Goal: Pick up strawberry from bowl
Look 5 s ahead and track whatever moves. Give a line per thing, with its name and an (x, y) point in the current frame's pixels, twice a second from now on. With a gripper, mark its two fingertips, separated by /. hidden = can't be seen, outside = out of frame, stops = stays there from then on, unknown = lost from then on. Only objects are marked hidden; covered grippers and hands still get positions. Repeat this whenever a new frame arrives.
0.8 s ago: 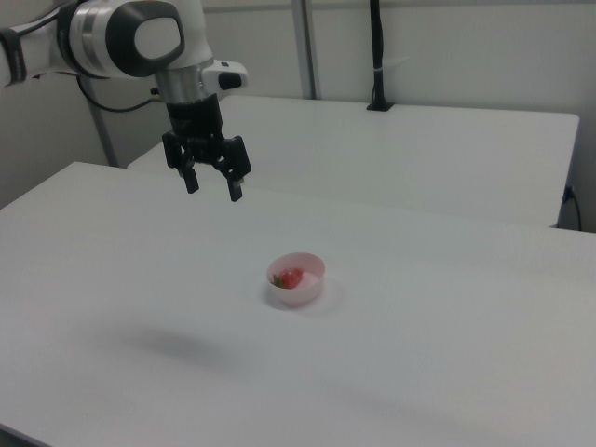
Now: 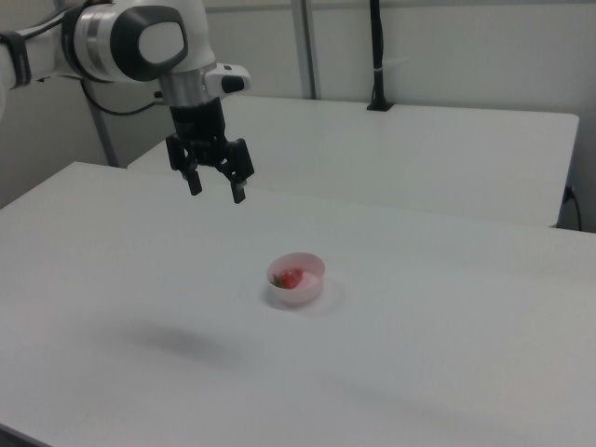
red strawberry: (288, 278) (288, 278) (288, 278) (287, 278) (286, 277) (287, 277) (289, 278) (295, 270) (305, 249) (342, 274) (392, 325)
black robot gripper: (196, 194)/(239, 202) (231, 216)/(267, 228) (266, 238)/(294, 255) (279, 253)/(303, 270) (279, 266)/(300, 279) (280, 274)/(298, 284) (283, 275)/(297, 285) (289, 269)/(301, 278) (299, 250)/(313, 260) (334, 274)/(350, 285) (369, 315)/(388, 326)

